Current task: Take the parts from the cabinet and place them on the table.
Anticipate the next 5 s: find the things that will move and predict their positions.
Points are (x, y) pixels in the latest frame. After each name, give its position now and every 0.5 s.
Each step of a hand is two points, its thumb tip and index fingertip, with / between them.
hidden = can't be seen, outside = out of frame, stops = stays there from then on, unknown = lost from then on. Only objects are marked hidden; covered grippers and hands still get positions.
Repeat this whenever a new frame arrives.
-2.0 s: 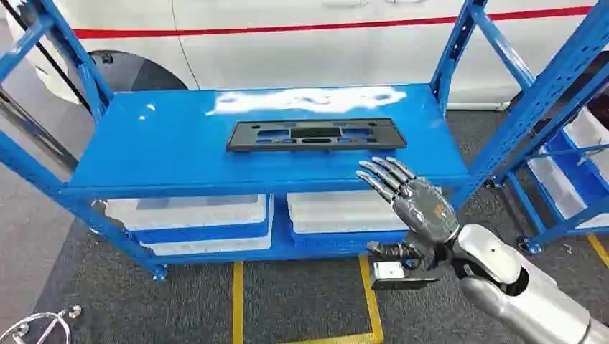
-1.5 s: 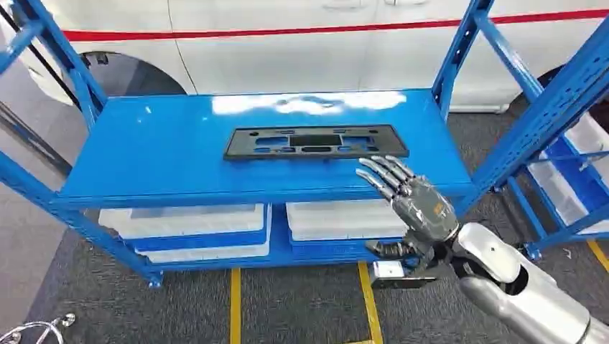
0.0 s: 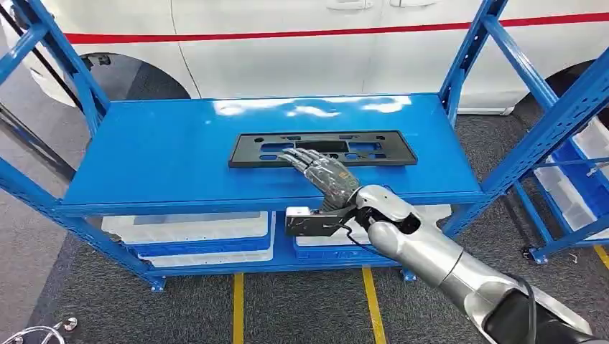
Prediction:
black plastic license plate holder: (323, 148) (323, 148) (324, 148) (324, 149) (324, 150) (324, 151) (327, 151) (323, 151) (312, 149) (308, 132) (306, 115)
right robot hand: (310, 200)/(278, 156) (311, 192)/(286, 150) (311, 185)/(294, 145) (317, 181)/(304, 146) (326, 178)/(316, 151) (335, 175)/(329, 157) (338, 179)/(332, 163) (336, 185)/(330, 169) (327, 185)/(321, 170) (327, 173)/(318, 159) (334, 158)/(322, 146)

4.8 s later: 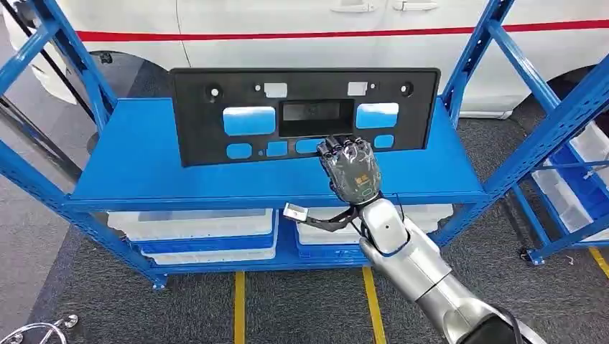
black plastic license plate holder: (306, 114) (305, 116) (303, 122) (306, 115) (311, 107) (319, 100) (324, 98) (328, 97) (333, 98) (340, 101) (345, 102)
right robot hand: (333, 158)/(321, 145) (336, 160)/(324, 147) (338, 162)/(326, 151) (340, 156)/(328, 144) (344, 149)/(332, 136) (348, 143)/(338, 130) (353, 141)/(342, 129) (357, 140)/(346, 128) (362, 141)/(351, 129) (367, 143)/(356, 131) (371, 143)/(361, 132)

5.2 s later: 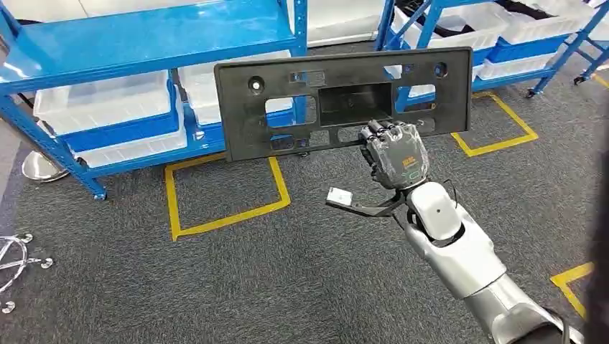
black plastic license plate holder: (345, 103) (329, 101) (312, 99) (314, 130) (344, 177) (416, 197) (429, 181) (481, 133) (538, 102) (598, 82) (602, 100)
right robot hand: (372, 143)/(363, 132) (357, 138)/(347, 126) (342, 132)/(331, 120) (335, 133)/(323, 118) (353, 146)/(340, 128) (422, 176)/(412, 158) (432, 163)/(423, 145) (477, 119)/(470, 99) outside outside outside

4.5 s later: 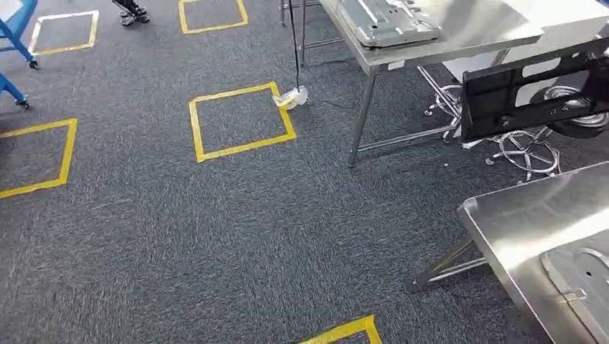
black plastic license plate holder: (598, 82) (602, 100) (607, 118) (606, 149) (590, 167) (547, 171) (550, 169) (549, 166) (550, 167) (556, 171) (576, 186)
right robot hand: outside outside outside outside outside (561, 165)/(579, 140) (539, 168)/(549, 128) (510, 158)/(528, 108) (454, 153)/(470, 81) (352, 209)/(350, 131) (289, 282)/(279, 206)

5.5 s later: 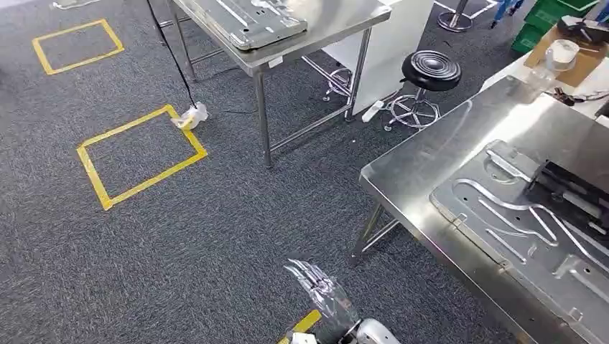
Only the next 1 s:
black plastic license plate holder: (605, 211) (605, 230) hidden

